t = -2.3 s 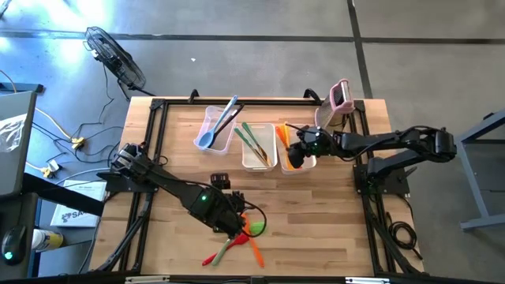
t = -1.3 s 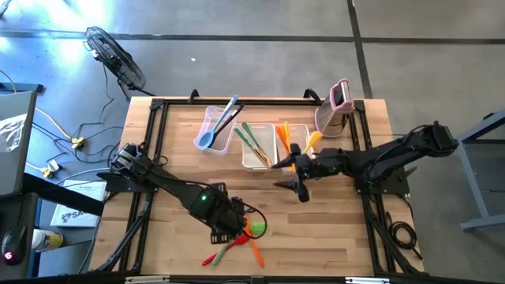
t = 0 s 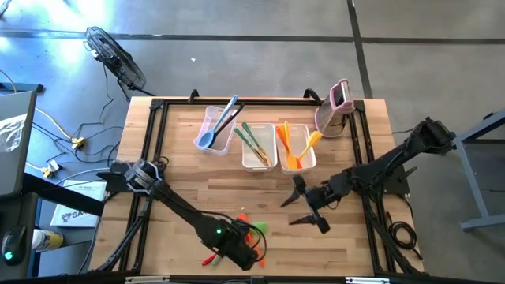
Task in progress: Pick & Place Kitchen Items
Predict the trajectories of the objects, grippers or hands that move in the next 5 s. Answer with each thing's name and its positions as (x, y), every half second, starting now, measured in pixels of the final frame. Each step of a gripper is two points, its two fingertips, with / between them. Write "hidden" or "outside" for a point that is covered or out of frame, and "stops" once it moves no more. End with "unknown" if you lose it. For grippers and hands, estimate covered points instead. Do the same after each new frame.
knife with pale green handle: (226, 245) (226, 245) (226, 245) (226, 245) (226, 245) (226, 245) (228, 245) (231, 247) (233, 247) (239, 240) (249, 227)
robot's left gripper: (231, 245)/(245, 256) (228, 247)/(243, 255) (222, 243)/(238, 250) (222, 245)/(238, 253) (220, 247)/(235, 255) (221, 248)/(235, 258) (225, 243)/(239, 253) (228, 245)/(236, 251) (232, 246)/(233, 248) (238, 246)/(240, 248) (243, 233)/(245, 235)
robot's right gripper: (288, 223)/(280, 207) (293, 230)/(284, 215) (295, 233)/(286, 218) (297, 235)/(287, 220) (298, 237)/(289, 222) (300, 240)/(291, 225) (299, 239)/(290, 223) (299, 238)/(290, 223) (300, 239)/(290, 223) (300, 238)/(291, 223) (303, 243)/(293, 228)

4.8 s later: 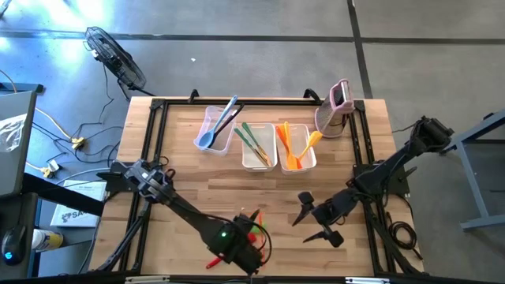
knife with pale green handle: (244, 232) (257, 219) (267, 188) (272, 162) (282, 158) (284, 159) (285, 156) (289, 147) (292, 134) (273, 133) (264, 134)
robot's left gripper: (238, 240)/(240, 241) (252, 222)/(254, 224) (262, 185)/(264, 187) (268, 156)/(270, 158) (279, 155)/(280, 157) (280, 155)/(281, 158) (278, 158)/(282, 165) (261, 168)/(265, 178) (242, 206)/(245, 216) (241, 210)/(244, 221) (239, 217)/(242, 228)
robot's right gripper: (303, 242)/(293, 227) (303, 244)/(292, 229) (294, 203)/(292, 183) (285, 169)/(287, 152) (281, 163)/(284, 146) (279, 157)/(279, 155) (278, 160)/(278, 158) (283, 150)/(284, 149) (295, 129)/(295, 129) (269, 131)/(269, 131) (262, 133)/(262, 132)

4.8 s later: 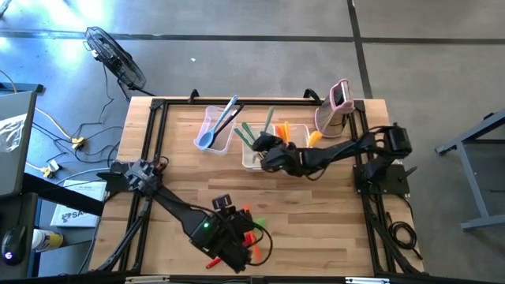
knife with pale green handle: (263, 134) (267, 133) (266, 137) (265, 140) (264, 144) (265, 149) (265, 154) stops
robot's left gripper: (239, 215)/(242, 226) (239, 216)/(242, 227) (239, 216)/(243, 227) (239, 216)/(242, 227) (239, 216)/(242, 227) (239, 217)/(242, 228) (236, 220)/(240, 231) (229, 233)/(228, 245) (245, 216)/(239, 225) (253, 213)/(246, 220) (253, 215)/(245, 220)
robot's right gripper: (262, 133)/(262, 133) (266, 131)/(266, 131) (268, 135)/(267, 135) (268, 138)/(267, 138) (267, 141)/(264, 139) (262, 137)/(257, 134) (268, 122)/(267, 117) (305, 134)/(314, 125) (324, 177)/(331, 166) (325, 207)/(327, 194) (316, 208)/(317, 195)

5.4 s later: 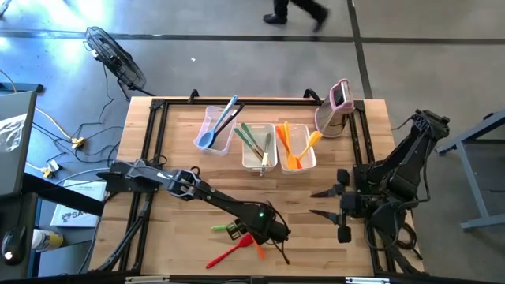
orange spatula: (252, 232) (253, 231) (255, 228) (261, 220) (278, 230) (295, 234) (308, 222) (313, 213) (314, 216) (317, 219) (325, 218)
robot's left gripper: (253, 217)/(245, 222) (251, 218)/(244, 223) (248, 220)/(248, 220) (245, 209)/(245, 210) (263, 218)/(263, 219) (295, 236)/(294, 237) (315, 210)/(315, 212) (319, 212)/(318, 213) (317, 214)/(316, 216) (317, 213)/(315, 216) (300, 187)/(300, 193)
robot's right gripper: (310, 210)/(311, 197) (309, 211)/(309, 199) (309, 212)/(309, 199) (309, 212)/(309, 200) (315, 207)/(316, 194) (325, 209)/(326, 195) (321, 228)/(322, 213) (301, 215)/(304, 203) (306, 214)/(307, 211) (307, 212)/(307, 211) (317, 215)/(317, 214)

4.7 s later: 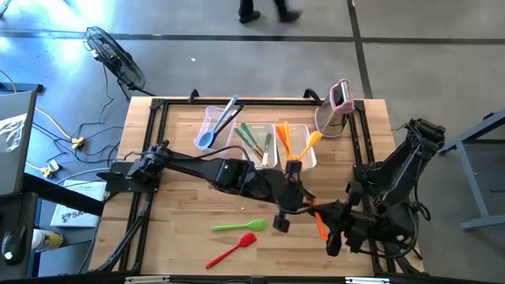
orange spatula: (318, 219) (331, 217) (309, 201) (293, 166) (290, 140) (290, 141) (290, 145) stops
robot's left gripper: (316, 201)/(314, 207) (278, 187)/(278, 192) (247, 199)/(248, 205) (243, 212)/(244, 218) (242, 215)/(243, 221) (243, 213)/(244, 219) (245, 211)/(245, 217) (245, 211)/(245, 217) (245, 211)/(245, 217) (241, 218)/(242, 223) (232, 233)/(230, 238)
robot's right gripper: (309, 210)/(309, 210) (323, 212)/(323, 212) (296, 212)/(296, 212) (289, 173)/(290, 173) (288, 143)/(288, 143) (289, 145)/(289, 145) (289, 150)/(290, 149) (287, 153)/(291, 148) (290, 142)/(297, 136) (293, 138)/(299, 131) (294, 153)/(297, 145)

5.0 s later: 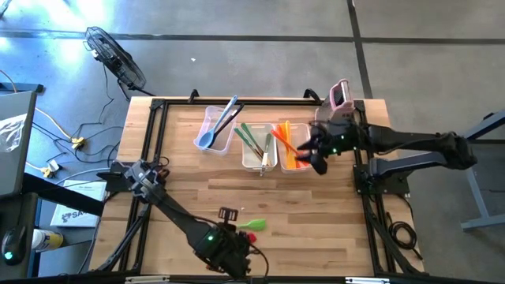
robot's left gripper: (231, 232)/(230, 238) (239, 221)/(238, 226) (250, 223)/(249, 228) (252, 221)/(252, 226) (250, 225)/(249, 230) (252, 219)/(251, 224) (252, 216)/(252, 221) (251, 214)/(251, 219) (252, 215)/(252, 220) stops
robot's right gripper: (294, 156)/(296, 147) (298, 192)/(295, 182) (300, 198)/(297, 187) (306, 210)/(301, 198) (313, 221)/(307, 209) (312, 219)/(307, 206) (312, 218)/(306, 206) (312, 219)/(307, 206) (314, 221)/(308, 209) (316, 224)/(310, 212) (316, 224)/(310, 212)

